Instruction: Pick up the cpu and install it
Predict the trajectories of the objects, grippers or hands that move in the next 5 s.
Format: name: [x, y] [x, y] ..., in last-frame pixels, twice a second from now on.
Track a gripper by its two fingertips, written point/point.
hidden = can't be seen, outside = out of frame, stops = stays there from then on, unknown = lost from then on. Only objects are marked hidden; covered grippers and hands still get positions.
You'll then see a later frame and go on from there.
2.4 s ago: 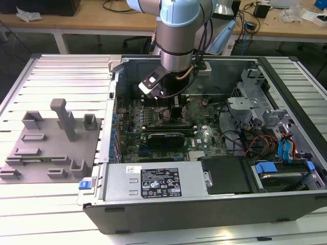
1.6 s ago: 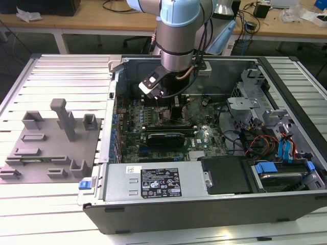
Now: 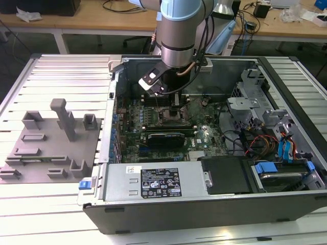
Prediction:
gripper: [173, 115]/[173, 114] [173, 115]/[173, 115] [172, 116]/[172, 116] [172, 116]/[172, 116] [172, 116]/[172, 116] [172, 116]/[172, 116] [173, 111]/[173, 111] [174, 106]/[174, 105] [174, 103]/[174, 103] stops

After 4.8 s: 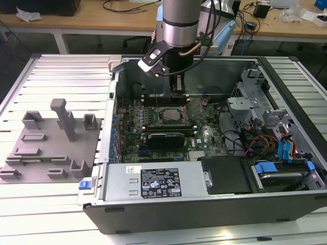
gripper: [174, 102]/[174, 102] [174, 102]/[174, 102] [174, 102]/[174, 102] [174, 101]/[174, 101] [175, 101]/[175, 101] [177, 101]/[177, 101] [178, 100]/[178, 100] [178, 99]/[178, 99] [181, 99]/[181, 99] [185, 99]/[185, 99] [188, 99]/[188, 98]

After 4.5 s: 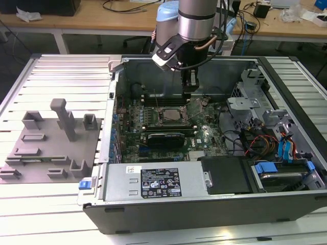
gripper: [185, 99]/[185, 99] [188, 99]/[188, 98] [192, 99]/[192, 98] [198, 99]/[198, 98] [203, 99]/[203, 98] [204, 99]/[204, 98] [204, 99]/[204, 98] [205, 99]/[205, 99] [206, 101]/[206, 101] [208, 102]/[208, 102] [208, 105]/[208, 104]

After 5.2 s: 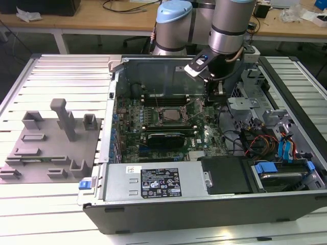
metal CPU socket retention frame: [193, 109] [193, 109] [192, 109] [191, 108] [190, 108] [187, 107] [184, 107] [179, 109] [172, 115] stops
gripper: [208, 106]/[208, 105] [208, 106]/[208, 106] [206, 106]/[206, 106] [202, 106]/[202, 106] [200, 106]/[200, 106] [195, 106]/[195, 106] [190, 106]/[190, 106] stops

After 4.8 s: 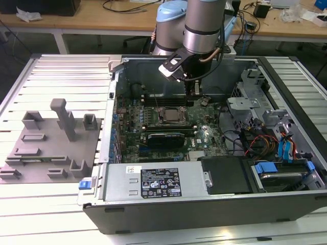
gripper: [188, 106]/[188, 106] [188, 106]/[188, 106] [187, 106]/[187, 106] [185, 107]/[185, 107] [180, 109]/[180, 109] [178, 110]/[178, 110] [174, 111]/[174, 111] stops

